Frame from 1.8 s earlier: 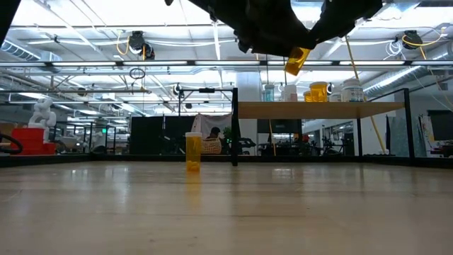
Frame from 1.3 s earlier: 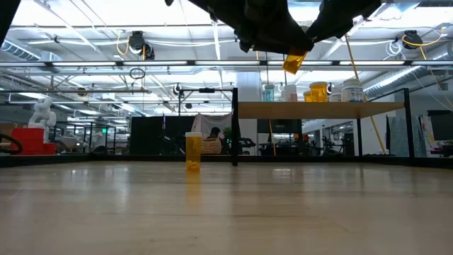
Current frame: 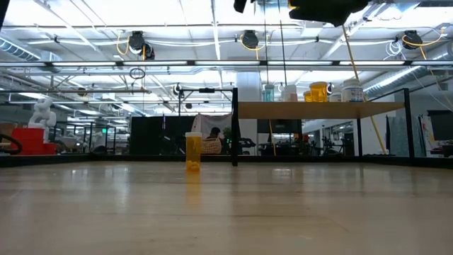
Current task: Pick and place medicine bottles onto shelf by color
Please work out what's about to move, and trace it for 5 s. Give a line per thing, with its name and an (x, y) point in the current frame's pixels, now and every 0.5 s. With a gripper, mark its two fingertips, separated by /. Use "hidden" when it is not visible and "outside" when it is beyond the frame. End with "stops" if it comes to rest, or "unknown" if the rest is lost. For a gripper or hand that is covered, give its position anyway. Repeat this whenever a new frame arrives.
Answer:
small amber pill bottle: (295, 1) (295, 1) (296, 1) (295, 4) (292, 18) (289, 31) (288, 34) (287, 34) (286, 34) (277, 33) (255, 43)
robot's left gripper: outside outside outside (269, 5)/outside (265, 11)/outside (281, 31)/(287, 21) (282, 30)/(288, 20) (284, 26)/(287, 21) (284, 27)/(287, 21) (279, 25)/(282, 19) (252, 26)/(255, 23)
robot's right gripper: (290, 5)/(289, 17) outside/(287, 5) outside/(287, 3) (289, 13)/(289, 19) (283, 44)/(283, 50) (282, 47)/(281, 52) (282, 47)/(281, 53) (282, 47)/(281, 52) (282, 46)/(281, 53) (288, 51)/(287, 63) (319, 49)/(314, 62)

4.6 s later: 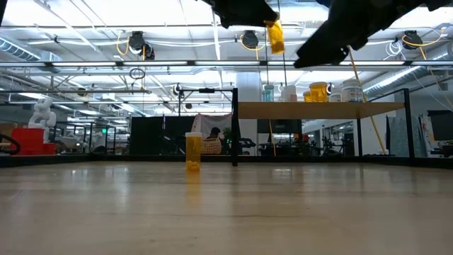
small amber pill bottle: (275, 33) (250, 46) (235, 53) (234, 53) (243, 74) (245, 97) stops
robot's left gripper: (274, 25)/(276, 20) (247, 32)/(251, 29) (233, 46)/(236, 45) (230, 41)/(234, 40) (240, 67)/(243, 66) (243, 92)/(247, 92) (246, 93)/(249, 93) (245, 94)/(250, 93) (242, 72)/(249, 70) (230, 52)/(231, 47) (204, 86)/(201, 83)
robot's right gripper: (294, 54)/(292, 65) (321, 48)/(316, 61) (322, 47)/(316, 60) (318, 49)/(314, 60) (313, 48)/(310, 59) (314, 49)/(310, 59) (314, 49)/(310, 59) (314, 49)/(310, 59) (314, 49)/(310, 59) (314, 49)/(311, 59) (317, 46)/(312, 60)

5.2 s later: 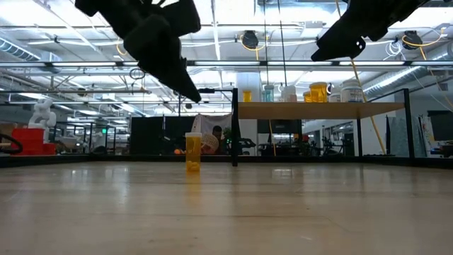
robot's left gripper: (200, 100)/(198, 97) (195, 129)/(195, 128) (193, 139)/(193, 138) (200, 145)/(201, 145) (199, 140)/(199, 139) (194, 141)/(195, 139) (197, 138)/(198, 137) (199, 137)/(200, 136) (196, 140)/(197, 139) stops

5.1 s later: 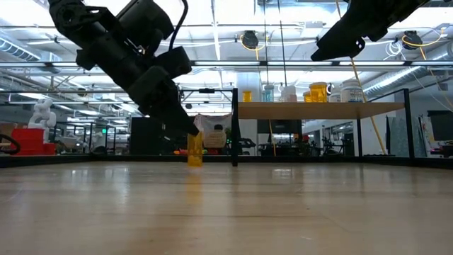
amber pill bottle with white cap: (195, 147) (212, 109) (231, 63) (232, 50) (231, 45) (243, 70) (248, 79) (248, 89) (247, 94) stops
robot's left gripper: (198, 135)/(198, 135) (210, 108)/(210, 107) (232, 57)/(232, 55) (232, 41)/(234, 40) (228, 38)/(231, 37) (241, 62)/(243, 61) (245, 72)/(248, 71) (248, 83)/(251, 82) (245, 86)/(248, 86) stops

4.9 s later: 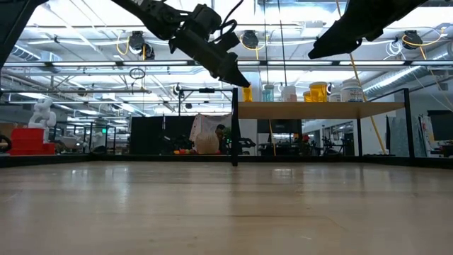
robot's left gripper: (246, 86)/(248, 86) (246, 86)/(248, 86) (246, 85)/(249, 85) (248, 81)/(252, 82) (242, 66)/(246, 64) (241, 83)/(243, 83) (244, 92)/(246, 92) (234, 65)/(235, 64) (211, 55)/(212, 53) (182, 66)/(182, 64) (179, 74)/(179, 72)
robot's right gripper: (313, 48)/(309, 57) (313, 48)/(309, 57) (313, 48)/(309, 57) (313, 48)/(309, 57) (317, 53)/(313, 62) (317, 50)/(313, 62) (318, 51)/(313, 62) (318, 48)/(313, 59) (337, 43)/(333, 46) (347, 71)/(347, 71) (357, 82)/(357, 82)

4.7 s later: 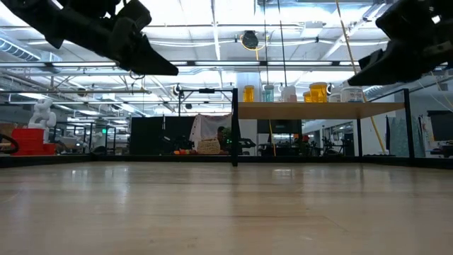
robot's left gripper: (179, 74)/(179, 72) (179, 74)/(179, 72) (179, 74)/(179, 72) (179, 73)/(179, 71) (179, 73)/(179, 71) (177, 76)/(177, 75) (155, 86)/(155, 86) (137, 91)/(137, 91) (125, 83)/(125, 83) (114, 74)/(114, 74) (107, 60)/(107, 60)
robot's right gripper: (349, 81)/(349, 81) (361, 83)/(361, 83) (379, 59)/(379, 59) (377, 62)/(377, 62) (365, 71)/(365, 71) stops

